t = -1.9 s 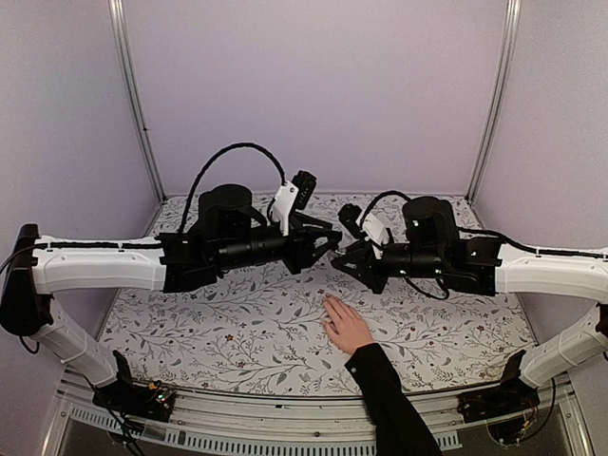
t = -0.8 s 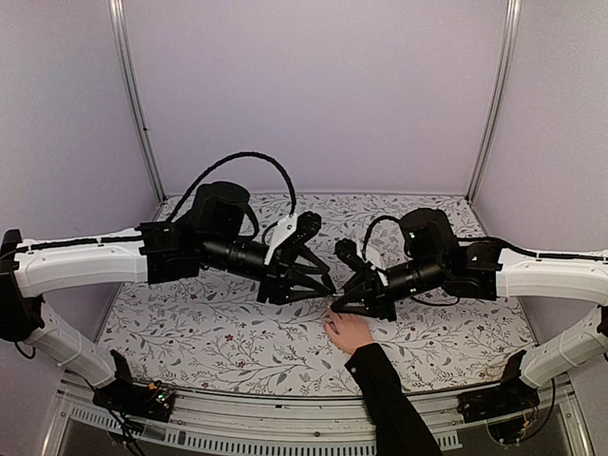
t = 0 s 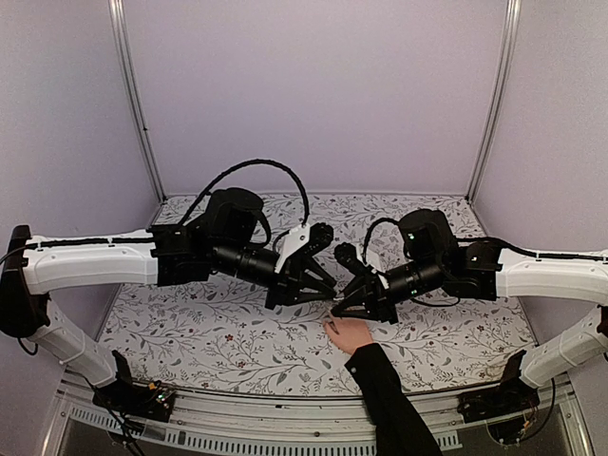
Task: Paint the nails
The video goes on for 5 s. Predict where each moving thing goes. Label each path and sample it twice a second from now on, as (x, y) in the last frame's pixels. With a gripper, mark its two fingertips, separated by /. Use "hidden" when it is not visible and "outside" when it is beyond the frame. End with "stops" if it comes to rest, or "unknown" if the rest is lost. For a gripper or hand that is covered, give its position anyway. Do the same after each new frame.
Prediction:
clear nail polish bottle: (339, 303) (339, 303) (339, 303) (339, 303) (337, 301) (336, 297) (339, 293) (338, 292) (336, 312) (332, 316) (335, 308)
robot's left gripper: (335, 286)/(335, 296) (335, 287)/(335, 294) (334, 287)/(334, 294) (334, 286)/(334, 292) (332, 285)/(333, 292) (331, 280)/(331, 286) (334, 276)/(335, 283) (330, 270)/(331, 288) (312, 269)/(305, 301) (327, 284)/(320, 303) (332, 297)/(326, 311)
robot's right gripper: (333, 311)/(333, 305) (333, 312)/(333, 305) (333, 311)/(333, 305) (333, 309)/(333, 303) (332, 308)/(332, 302) (331, 303)/(331, 297) (333, 299)/(333, 293) (335, 297)/(335, 290) (336, 319)/(334, 313) (332, 334)/(328, 327) (333, 333)/(329, 327)

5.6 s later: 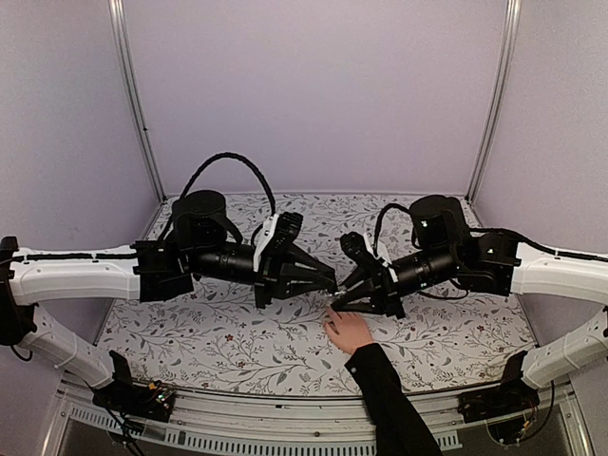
clear nail polish bottle: (339, 298) (342, 263) (342, 259) (340, 275) (337, 292) (336, 296) (336, 295) stops
black brush cap: (333, 282) (336, 249) (336, 246) (333, 260) (329, 277) (328, 281) (327, 280) stops
robot's left gripper: (333, 276)/(332, 283) (334, 242)/(337, 246) (332, 236)/(341, 246) (325, 252)/(329, 272) (327, 267)/(329, 283) (328, 277)/(329, 285) (328, 277)/(328, 283) stops
robot's right gripper: (332, 305)/(331, 298) (337, 266)/(340, 260) (337, 261)/(340, 255) (334, 283)/(336, 277) (331, 302)/(332, 295) (331, 304)/(332, 297) (330, 303)/(331, 297) (329, 301)/(330, 294) stops

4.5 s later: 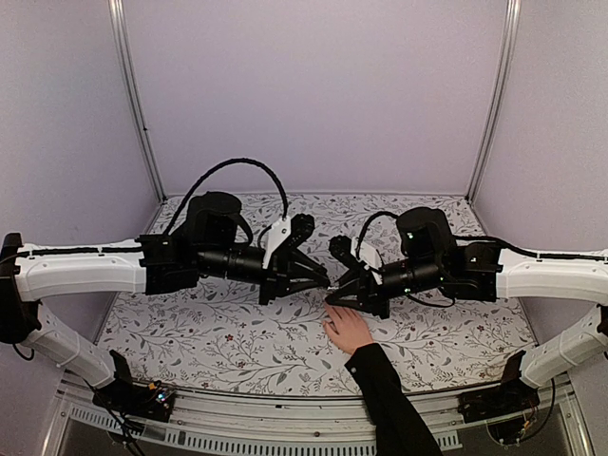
clear nail polish bottle: (333, 293) (333, 292) (334, 290) (335, 289) (337, 289) (338, 290) (339, 291) (338, 292) (339, 293) (339, 293) (347, 283)
black brush cap: (324, 277) (324, 277) (322, 273) (320, 269) (321, 269) (323, 271) (324, 272) (325, 273) (324, 270) (318, 260) (304, 253)
robot's left gripper: (325, 274)/(325, 280) (326, 274)/(326, 281) (325, 271)/(325, 277) (320, 268)/(321, 275) (320, 266)/(321, 273) (321, 264)/(321, 272) (323, 267)/(324, 275) (324, 268)/(324, 275) (323, 265)/(324, 272) (316, 255)/(317, 262) (299, 245)/(301, 251)
robot's right gripper: (328, 298)/(329, 291) (328, 298)/(330, 291) (329, 295)/(330, 289) (329, 296)/(330, 290) (332, 295)/(333, 288) (332, 298)/(333, 292) (333, 298)/(334, 292) (333, 300)/(334, 293) (334, 302)/(334, 296) (335, 302)/(335, 296) (346, 292)/(347, 286)

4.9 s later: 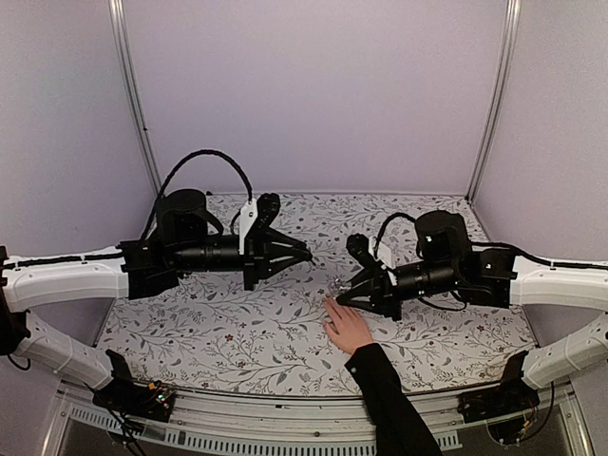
clear nail polish bottle: (342, 288) (361, 270) (373, 260) (373, 256) stops
black brush cap: (307, 254) (297, 254) (304, 274) (311, 279) (318, 280) (320, 281) (322, 278) (321, 282) stops
robot's left gripper: (304, 248)/(306, 254) (294, 249)/(296, 253) (302, 271)/(303, 275) (311, 281)/(312, 285) (316, 274)/(318, 277) (319, 274)/(321, 277) (321, 276)/(322, 278) (319, 277)/(321, 280) stops
robot's right gripper: (339, 298)/(340, 292) (359, 280)/(360, 275) (371, 268)/(373, 264) stops

